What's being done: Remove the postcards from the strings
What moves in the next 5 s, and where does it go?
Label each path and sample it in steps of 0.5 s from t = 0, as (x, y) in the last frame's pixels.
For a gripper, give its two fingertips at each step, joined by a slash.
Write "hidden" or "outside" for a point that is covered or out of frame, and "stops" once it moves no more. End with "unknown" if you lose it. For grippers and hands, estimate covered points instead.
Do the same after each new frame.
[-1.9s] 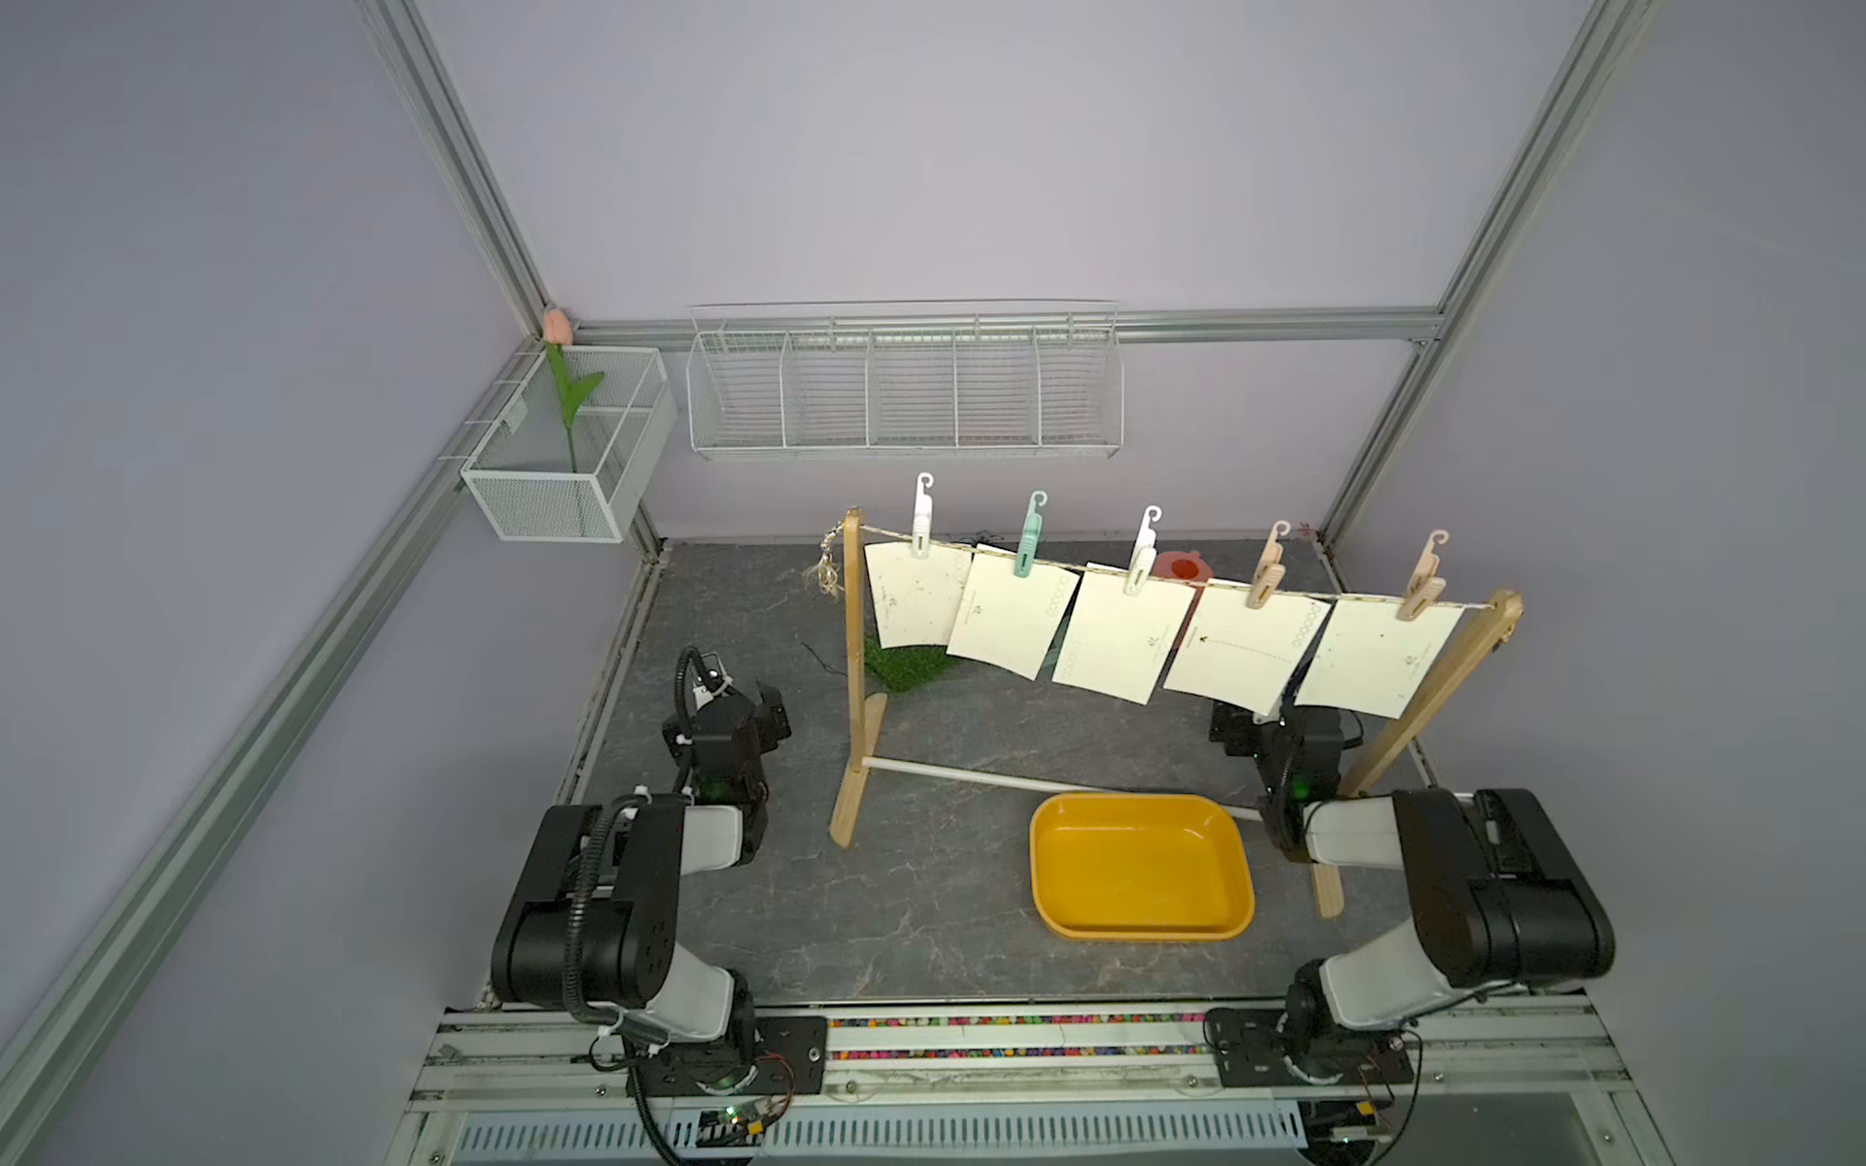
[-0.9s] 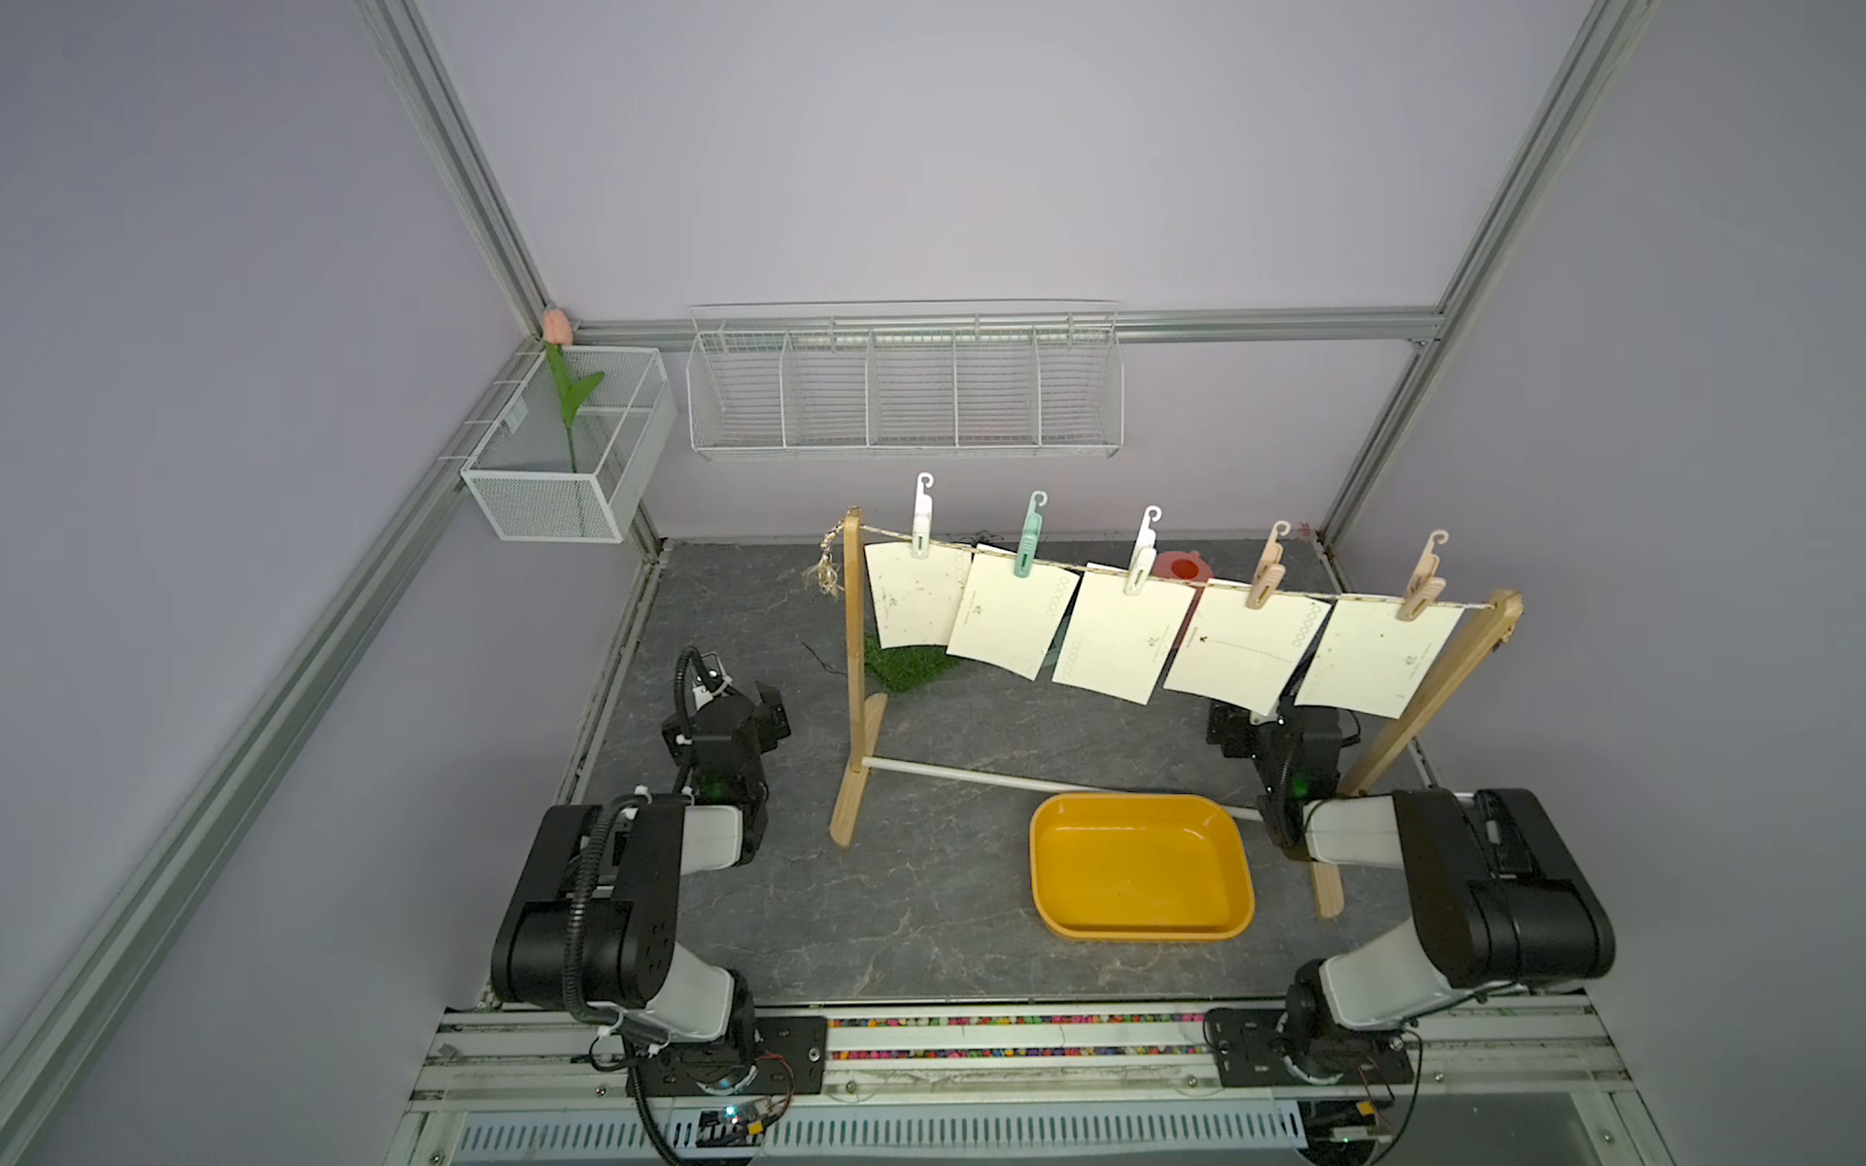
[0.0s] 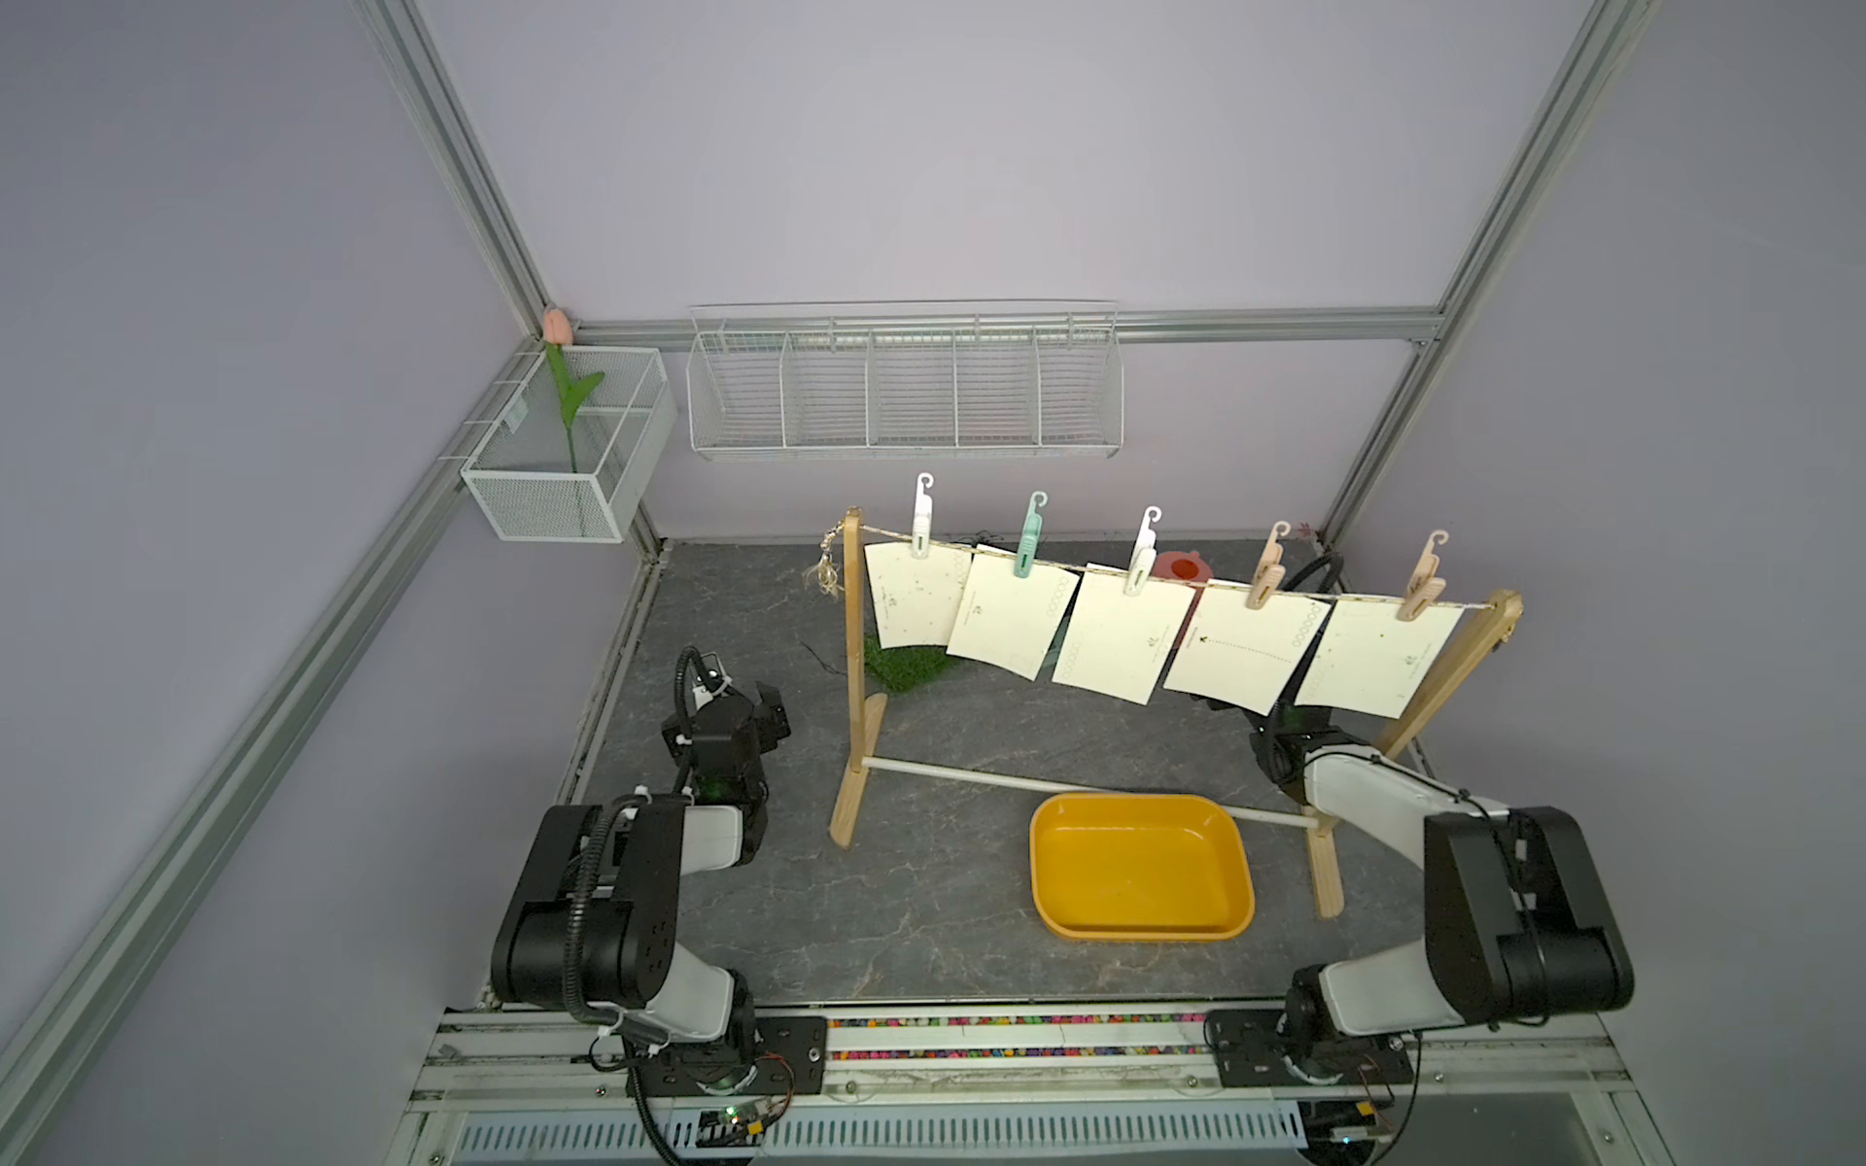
wooden rack with string: (1149, 708) (1149, 708) (1149, 708) (1149, 708) (1149, 708) (1149, 708) (1149, 708) (1149, 708) (1149, 708) (1149, 708) (1108, 708)
cream postcard with pink face: (1376, 656) (1376, 656) (1376, 656) (1376, 656) (1376, 656) (1376, 656) (1376, 656) (1376, 656) (1376, 656) (1376, 656) (1335, 653)
cream postcard with blue face: (1245, 647) (1245, 647) (1245, 656) (1245, 653) (1245, 641) (1245, 645) (1245, 647) (1245, 647) (1245, 647) (1245, 644) (1204, 647)
cream postcard: (1123, 633) (1123, 633) (1123, 638) (1120, 653) (1123, 633) (1123, 635) (1123, 635) (1123, 635) (1123, 635) (1123, 630) (1082, 638)
cream postcard: (1009, 612) (1009, 612) (1009, 615) (1009, 618) (994, 633) (1003, 616) (1006, 609) (1006, 609) (1006, 609) (1017, 585) (969, 618)
cream postcard: (915, 595) (915, 595) (915, 595) (915, 595) (915, 595) (915, 595) (915, 595) (915, 595) (915, 595) (918, 573) (875, 560)
peach clothespin: (1423, 577) (1423, 577) (1423, 577) (1423, 577) (1423, 577) (1423, 577) (1423, 577) (1423, 577) (1423, 577) (1423, 577) (1374, 572)
peach clothespin: (1268, 566) (1268, 566) (1268, 566) (1268, 566) (1268, 566) (1268, 566) (1268, 566) (1268, 566) (1268, 566) (1268, 566) (1222, 566)
white clothespin: (1143, 551) (1143, 551) (1143, 551) (1143, 551) (1143, 551) (1143, 551) (1143, 551) (1143, 551) (1143, 551) (1143, 551) (1097, 551)
teal clothespin: (1029, 533) (1029, 533) (1029, 533) (1029, 533) (1032, 536) (1032, 534) (1032, 533) (1032, 533) (1032, 533) (1029, 536) (986, 539)
white clothespin: (921, 516) (921, 516) (921, 516) (921, 516) (921, 516) (921, 516) (921, 516) (921, 516) (921, 516) (921, 519) (878, 532)
robot's left gripper: (687, 709)/(759, 688) (687, 709)/(759, 688) (687, 709)/(759, 688) (687, 709)/(759, 688) (687, 709)/(759, 688) (683, 710)/(754, 687) (616, 673)/(693, 629) (807, 652)/(879, 685) (940, 698)/(995, 746) (975, 664)/(1030, 703) (874, 648)/(936, 667)
robot's right gripper: (1190, 648)/(1253, 639) (1161, 702)/(1216, 672) (1146, 715)/(1184, 665) (1126, 742)/(1140, 683) (1092, 803)/(1087, 741) (1087, 786)/(1113, 707) (1159, 770)/(1219, 672) (1229, 660)/(1311, 587) (1343, 615)/(1428, 547) (1393, 628)/(1473, 558) (1394, 639)/(1473, 570)

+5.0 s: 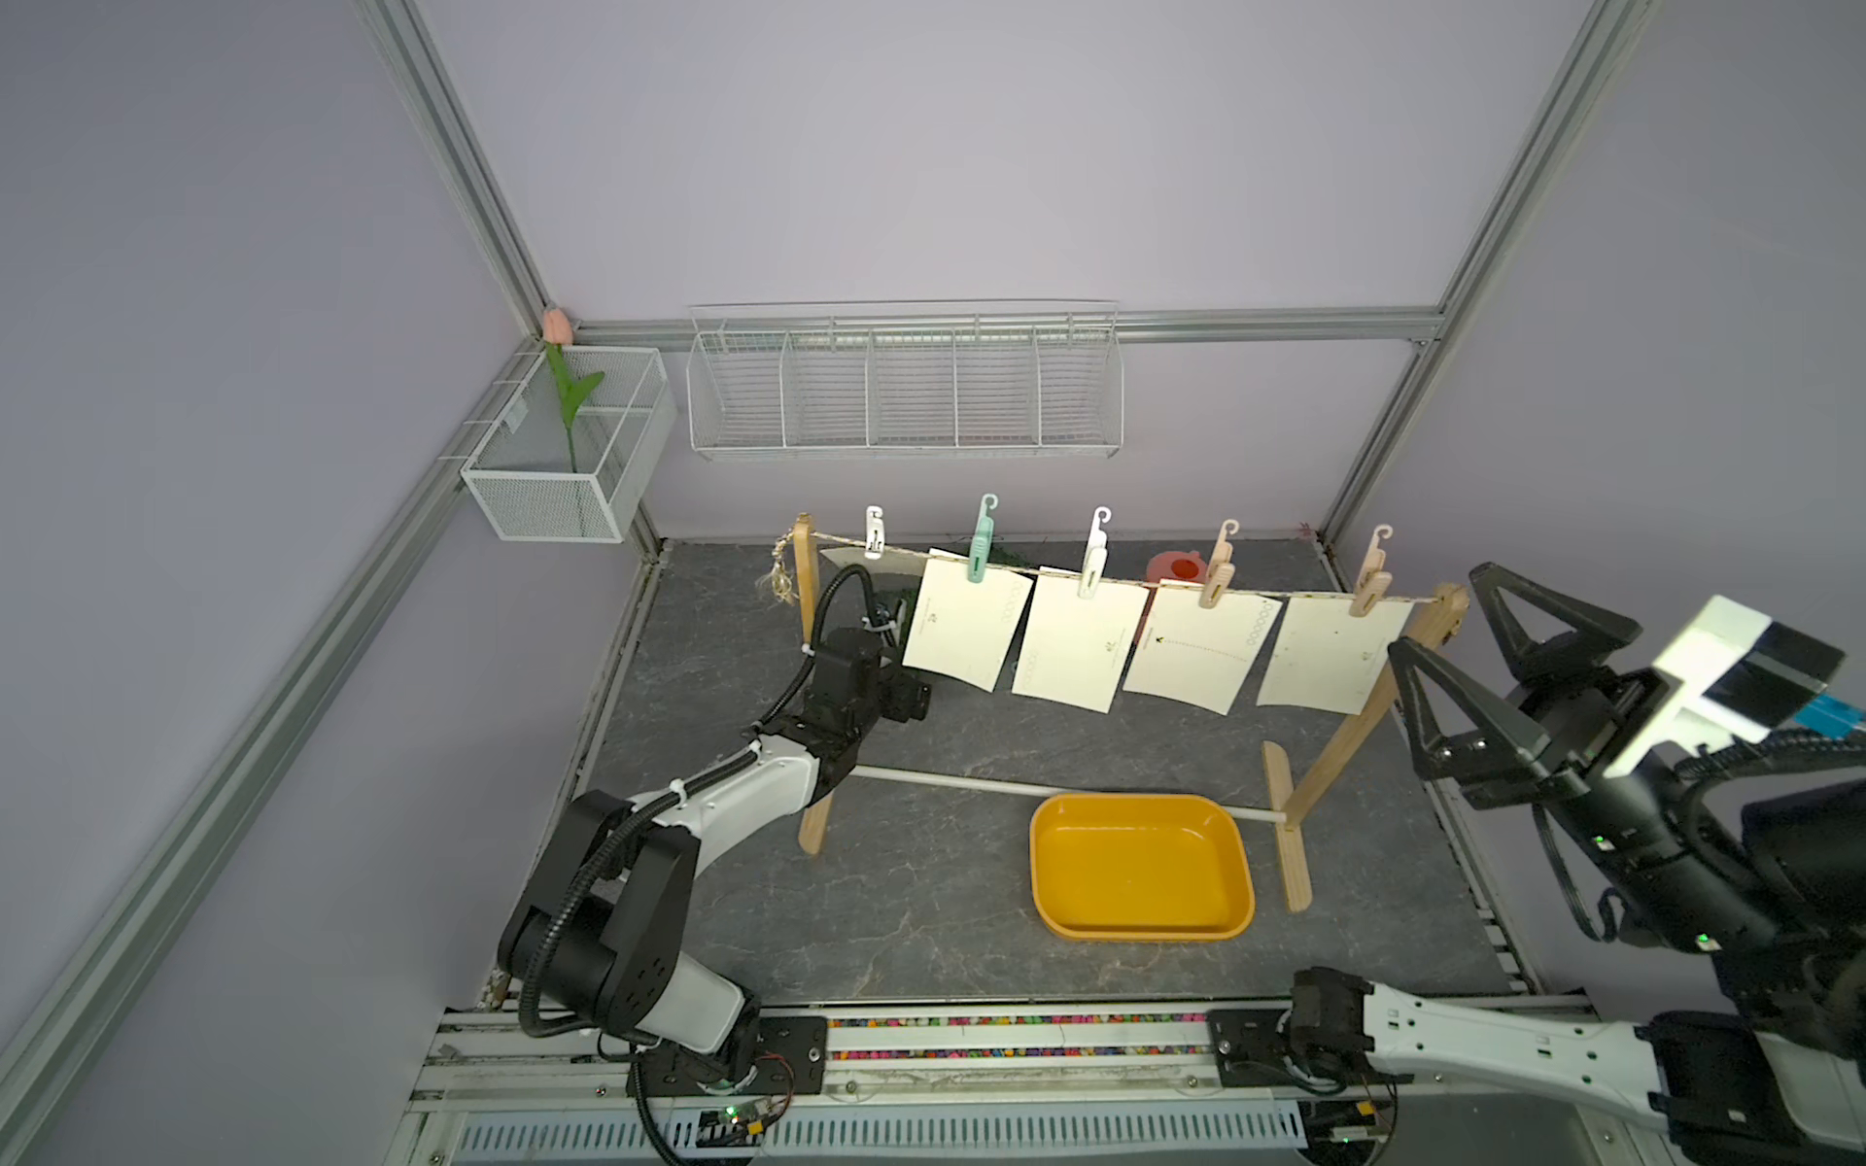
wooden rack with string: (1105, 708) (1005, 705) stops
cream postcard with pink face: (1333, 653) (1221, 647) (1213, 647) (1213, 647) (1213, 647) (1213, 647) (1213, 647) (1213, 647) (1213, 647) (1214, 642) (1218, 628)
cream postcard with blue face: (1201, 647) (1092, 641) (1085, 641) (1085, 647) (1085, 644) (1085, 644) (1085, 644) (1085, 642) (1085, 629) (1088, 604) (1089, 597)
cream postcard: (1079, 638) (973, 635) (965, 633) (965, 644) (965, 641) (965, 641) (965, 641) (965, 640) (965, 633) stops
cream postcard: (965, 621) (866, 615) stops
cream postcard: (872, 560) (761, 562) (758, 560) (761, 615) stops
peach clothespin: (1370, 571) (1250, 568) stops
peach clothespin: (1219, 566) (1101, 559) (1093, 557) (1093, 563) (1093, 563) (1093, 563) (1093, 563) (1093, 563) (1093, 565) stops
white clothespin: (1093, 551) (979, 547) stops
teal clothespin: (983, 539) (867, 536) stops
white clothespin: (875, 533) (760, 537) (749, 545) (758, 525) stops
robot's left gripper: (865, 646)/(928, 664) (764, 638)/(831, 643) (880, 684)/(931, 718) (945, 747)/(978, 797) (922, 757)/(937, 816) (955, 769)/(954, 834) (1090, 802)/(1096, 892) (1131, 696)/(1160, 794) (1158, 636)/(1189, 726) (1163, 615)/(1190, 674) (1168, 586)/(1190, 637)
robot's right gripper: (1391, 640)/(1470, 571) (1349, 668)/(1429, 605) (1241, 658)/(1327, 585) (1189, 691)/(1259, 605) (1186, 684)/(1256, 597) (1190, 671)/(1266, 588) (1126, 636)/(1186, 563) (1258, 620)/(1330, 552) (1225, 572)/(1290, 537) (1201, 578)/(1250, 541) (1215, 546)/(1272, 513)

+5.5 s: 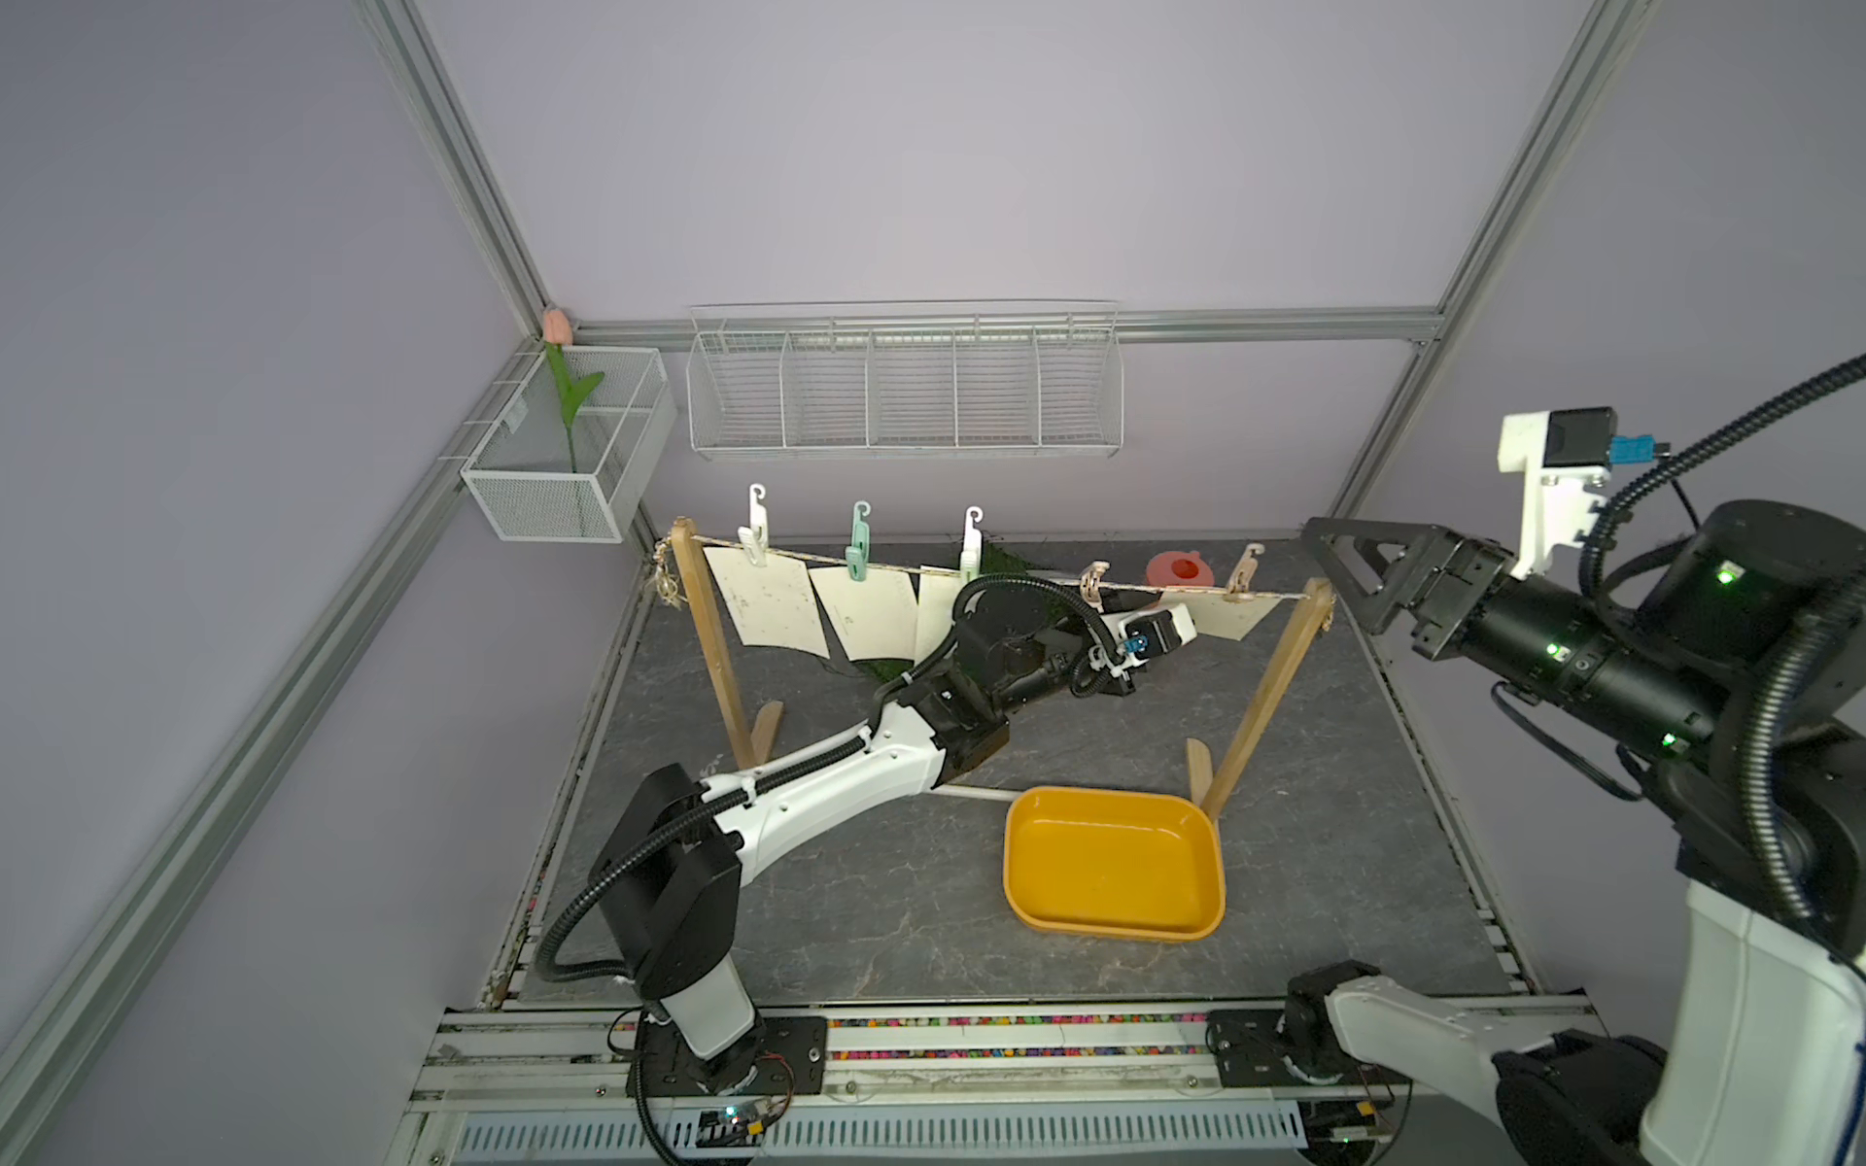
cream postcard with pink face: (1222, 612) (1215, 588) (1210, 570) (1212, 566) stops
cream postcard with blue face: (1090, 589) (1090, 571) (1090, 559) stops
peach clothespin: (1242, 571) (1244, 587) (1245, 597) (1246, 595) (1248, 594) (1248, 591) (1248, 589) (1248, 592) (1248, 593) (1249, 603) (1257, 631)
robot's left gripper: (1180, 591)/(1192, 624) (1184, 563)/(1191, 579) (1184, 553)/(1190, 566) stops
robot's right gripper: (1303, 524)/(1353, 534) (1276, 552)/(1300, 607) (1244, 574)/(1263, 644) (1244, 568)/(1255, 625) (1229, 575)/(1238, 613) (1230, 575)/(1238, 606) (1231, 581)/(1237, 605) (1233, 562)/(1241, 607) (1247, 568)/(1248, 617) (1236, 567)/(1235, 604) (1236, 575)/(1235, 599)

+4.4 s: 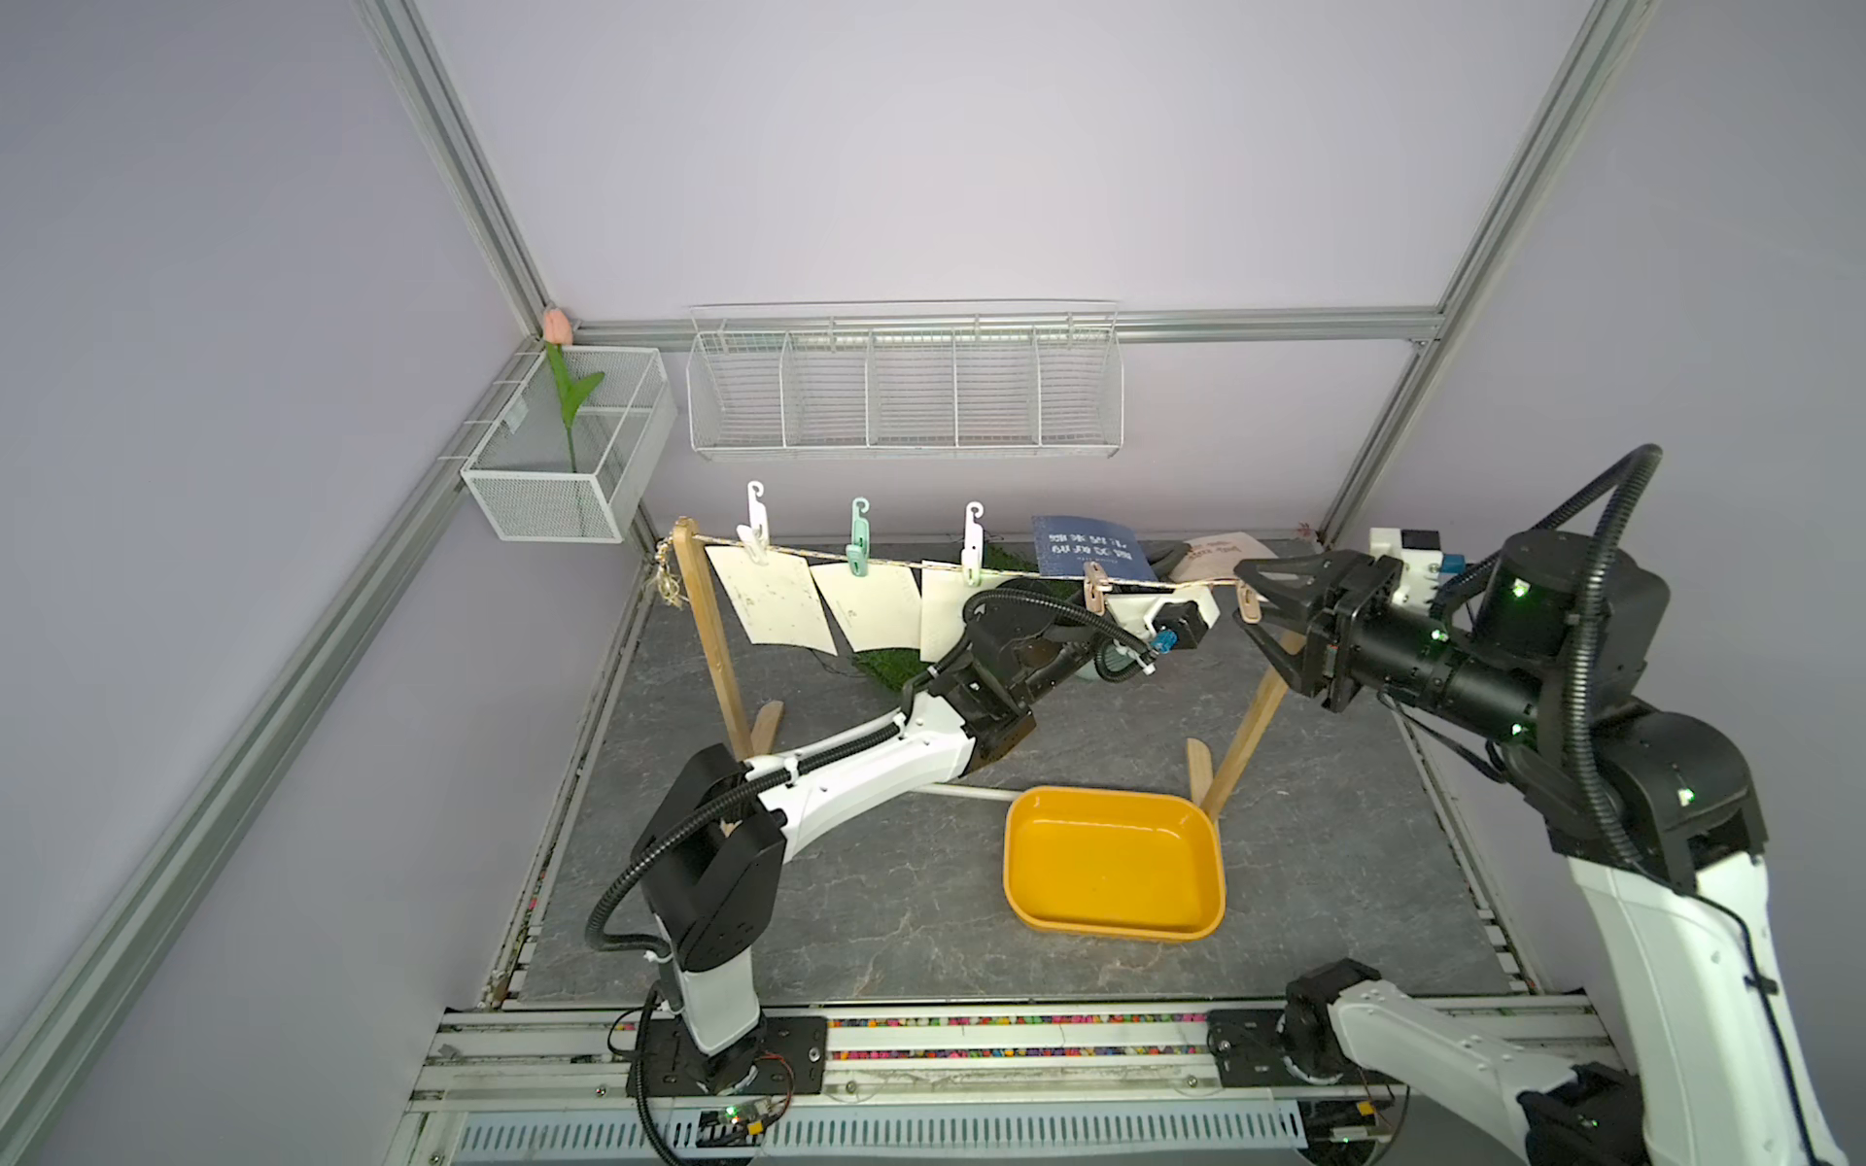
cream postcard with pink face: (1222, 557) (1222, 557) (1222, 557) (1208, 613) (1187, 674) (1125, 746) (991, 787) (926, 780) (882, 790) (872, 795) (845, 819)
cream postcard with blue face: (1090, 548) (1089, 553) (1088, 558) (1088, 589) (1086, 622) stops
peach clothespin: (1248, 598) (1255, 626) (1262, 653) (1262, 637) (1271, 597) (1268, 633) (1178, 749) (1117, 832) (1100, 855) hidden (1114, 909)
robot's left gripper: (1192, 550)/(1193, 552) (1195, 552)/(1196, 554) (1195, 554)/(1196, 556) (1200, 620)/(1201, 622) (1162, 680)/(1162, 682) (1083, 769)/(1084, 771) (980, 826)/(981, 829) (926, 820)/(928, 821) (894, 830)/(896, 830) (887, 832)/(889, 832) (867, 853)/(869, 852)
robot's right gripper: (1236, 566)/(1235, 608) (1236, 573)/(1235, 598) (1250, 635)/(1254, 658) (1245, 640)/(1251, 659) (1250, 592)/(1255, 604) (1250, 646)/(1260, 646) (1167, 762)/(1179, 753) (1103, 857)/(1118, 840) (1093, 870)/(1112, 853) (1081, 866)/(1111, 842) (1087, 845)/(1133, 814)

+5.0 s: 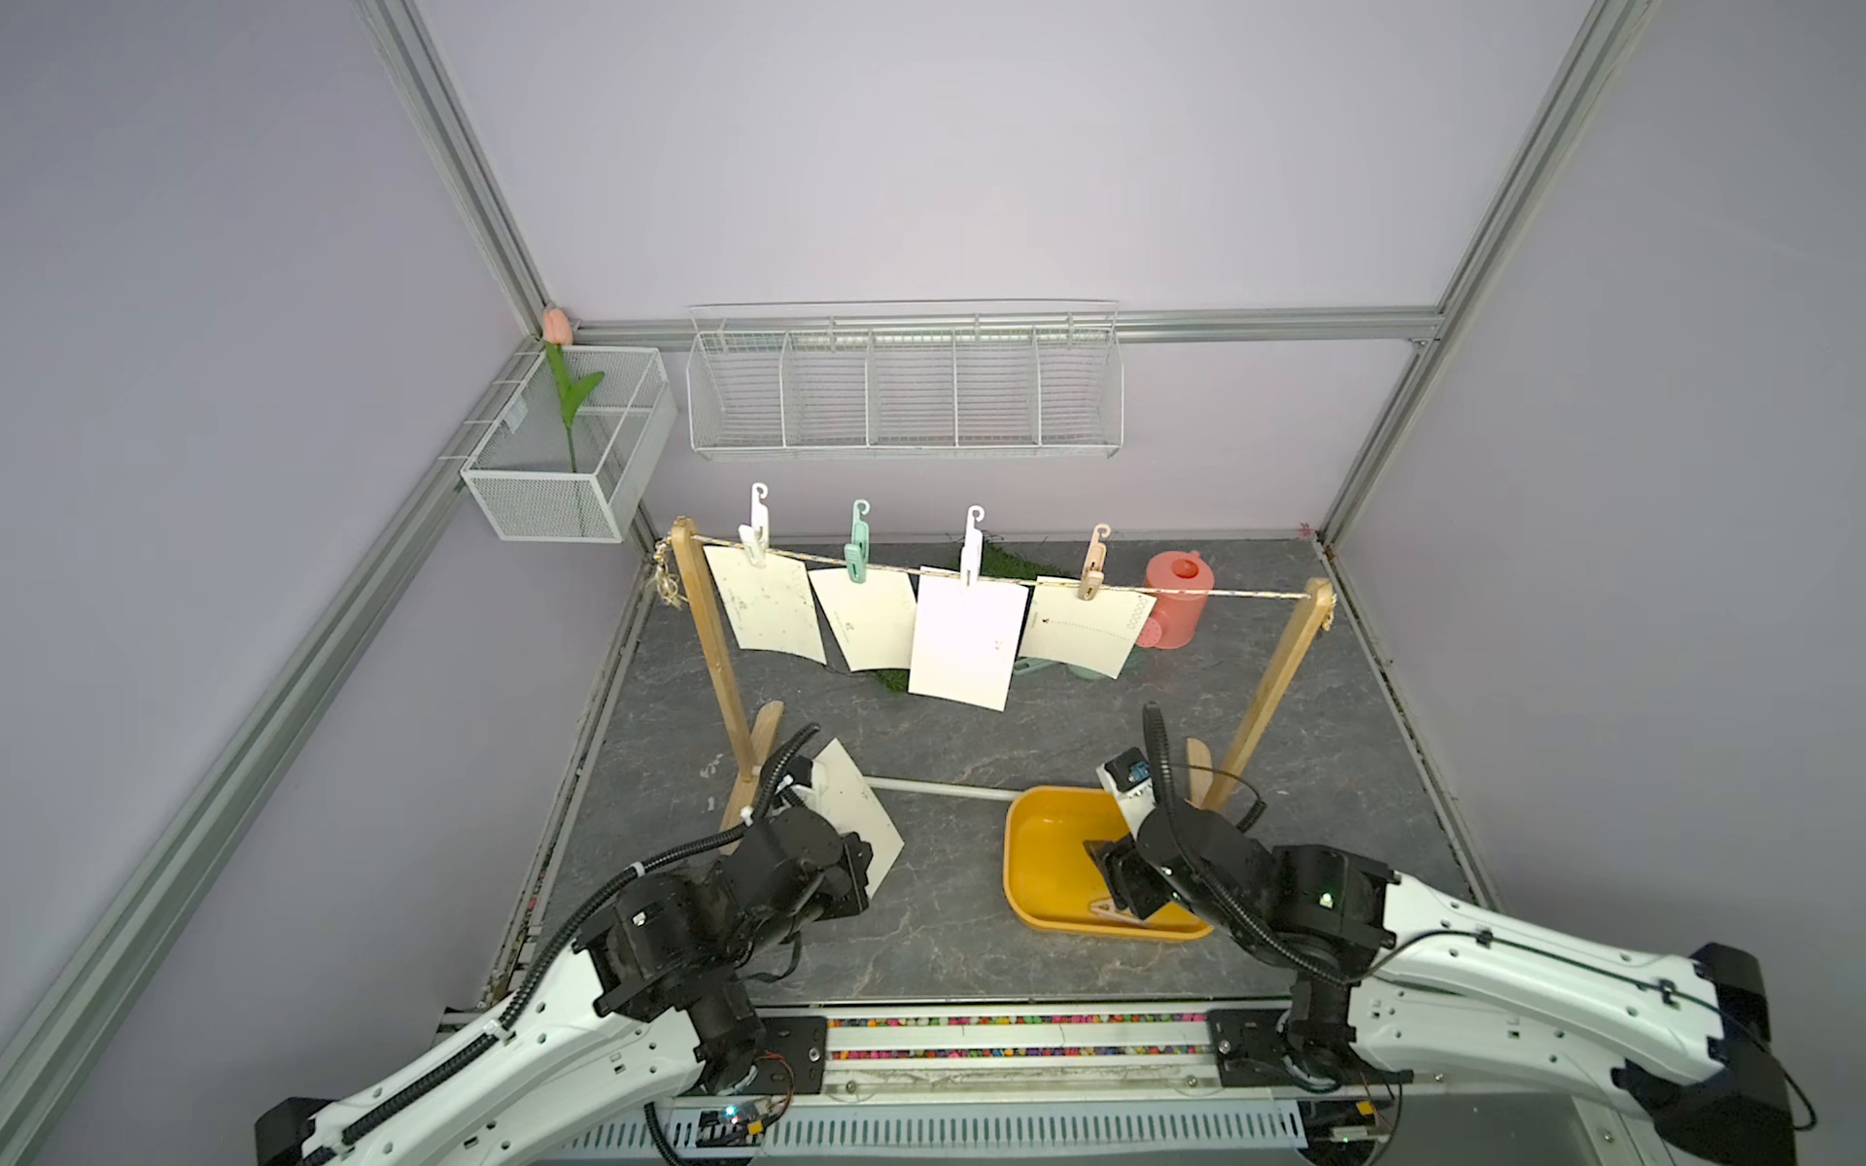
cream postcard with pink face: (845, 819) (898, 866) (948, 886) (962, 896) (977, 907) stops
cream postcard: (965, 641) (965, 641) (965, 641) (952, 627) (939, 612) (955, 644) (962, 638) stops
robot's left gripper: (867, 853)/(869, 852) (912, 900)/(913, 900) (953, 919)/(955, 919) (937, 915)/(958, 919) (911, 856)/(940, 867) (936, 863)/(960, 885) (982, 795)/(1005, 851) (1029, 671)/(1064, 718) (1018, 607)/(1055, 651) (1052, 625)/(1065, 646) (1059, 643)/(1061, 645)
robot's right gripper: (1087, 845)/(1133, 814) (1089, 857)/(1133, 816) (1100, 883)/(1137, 837) (1103, 885)/(1141, 838) (1104, 878)/(1142, 816) (1126, 865)/(1149, 771) (1098, 762)/(1131, 662) (1107, 619)/(1155, 541) (1106, 624)/(1142, 548) (1113, 611)/(1142, 542) (1084, 594)/(1107, 534)

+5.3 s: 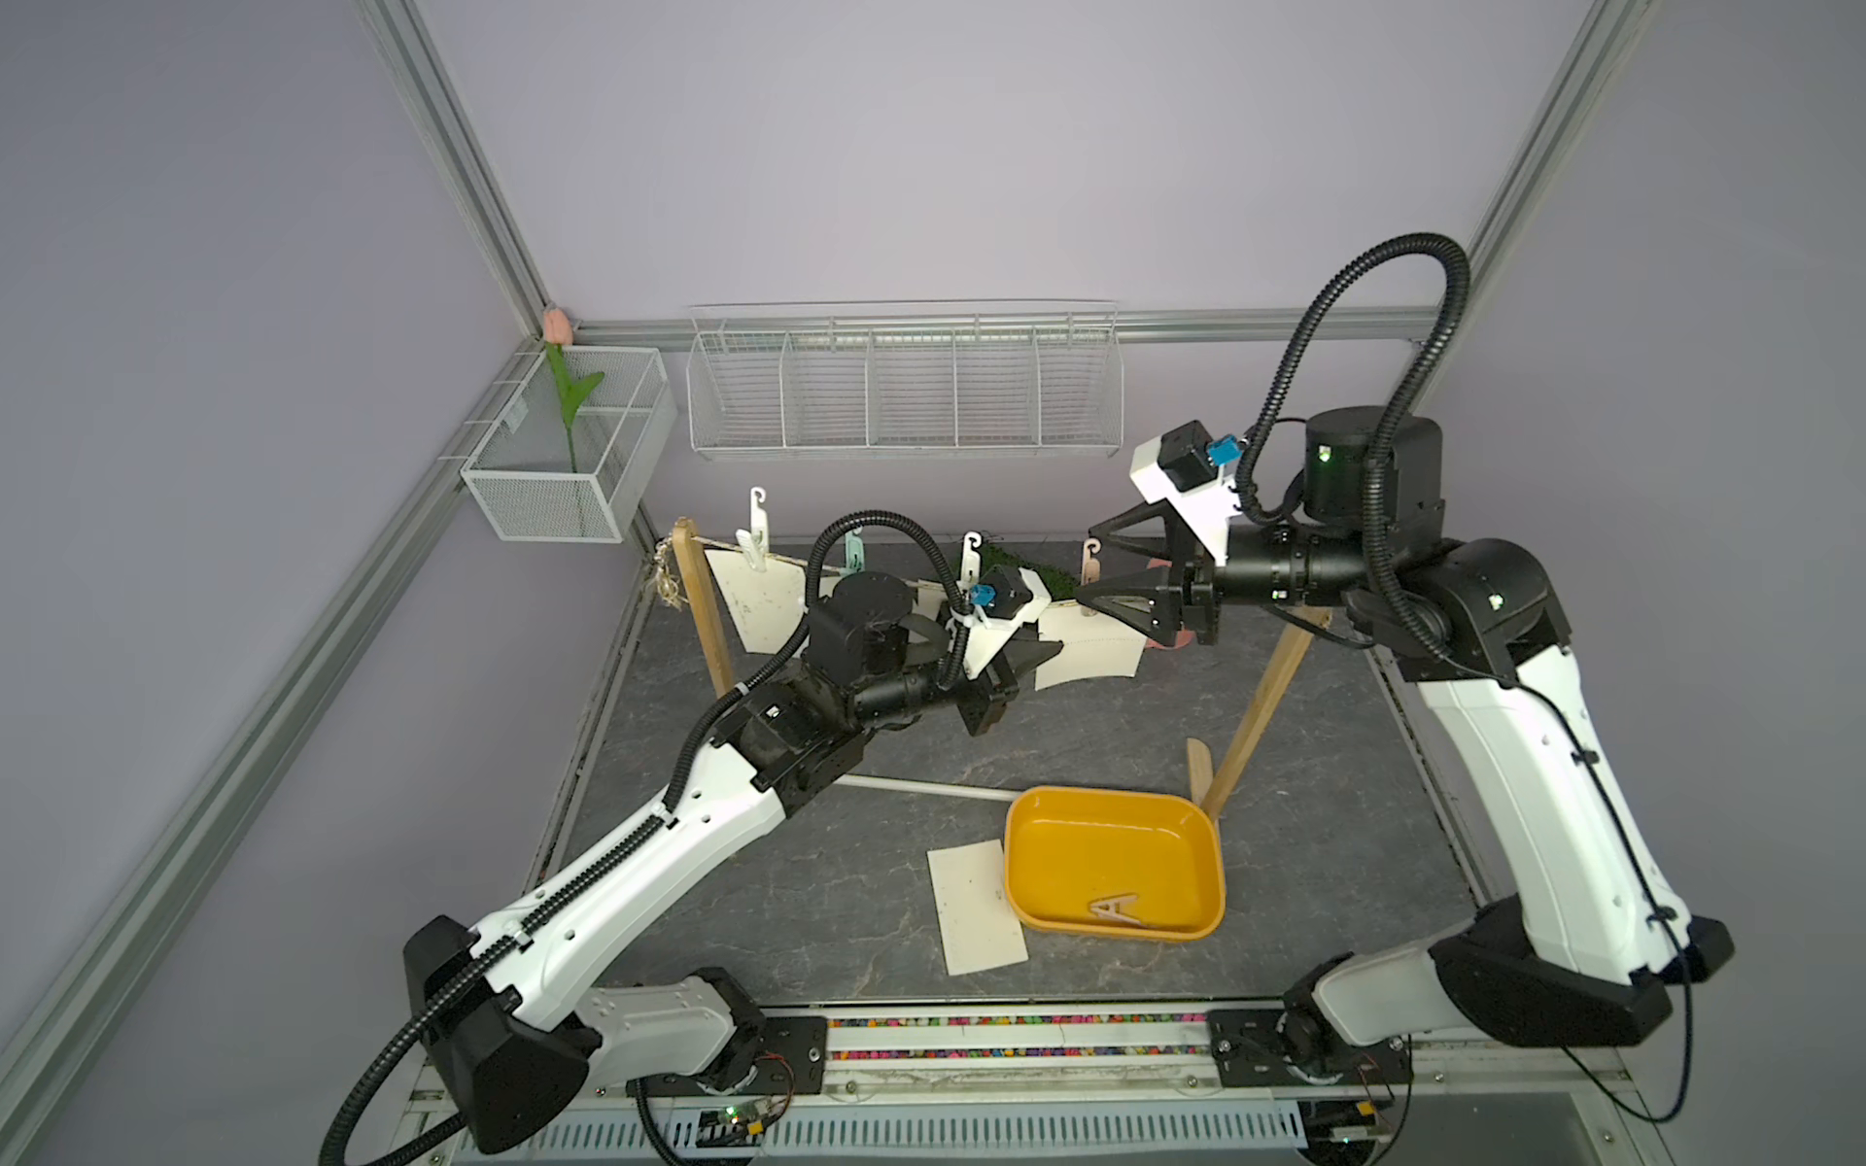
cream postcard with blue face: (1088, 638) (1088, 638) (1088, 640) (1086, 652) (1076, 676) (1029, 700) (943, 734) (905, 771) (901, 793) (907, 824) (915, 857)
cream postcard: (965, 630) (965, 630) (965, 627) (969, 619) (983, 604) (994, 602) (988, 629) stops
peach clothespin: (1090, 574) (1090, 576) (1088, 576) (1089, 560) (1117, 530) (1146, 538) (1122, 635) (1085, 783) (1080, 831) stops
white clothespin: (971, 566) (971, 566) (970, 560) (969, 543) (980, 522) (994, 520) (994, 545) stops
teal clothespin: (854, 554) (854, 554) (854, 550) (855, 539) (864, 525) (876, 521) (880, 537) stops
robot's left gripper: (1058, 645)/(1059, 648) (1055, 645)/(1056, 648) (1053, 645)/(1055, 647) (1055, 654)/(1056, 656) (1046, 687)/(1047, 689) (1000, 708)/(1001, 710) (905, 752)/(907, 755) (867, 796)/(869, 798) (876, 805)/(877, 807) (879, 834)/(881, 834) (890, 871)/(892, 871)
robot's right gripper: (1076, 594)/(1091, 538) (1067, 602)/(1075, 555) (1066, 593)/(1070, 566) (1064, 564)/(1069, 541) (1097, 512)/(1107, 489) (1141, 511)/(1154, 485) (1107, 626)/(1114, 600) (1055, 829)/(1060, 807) (1076, 839)/(1104, 803) (1075, 802)/(1118, 769) (1072, 802)/(1112, 778)

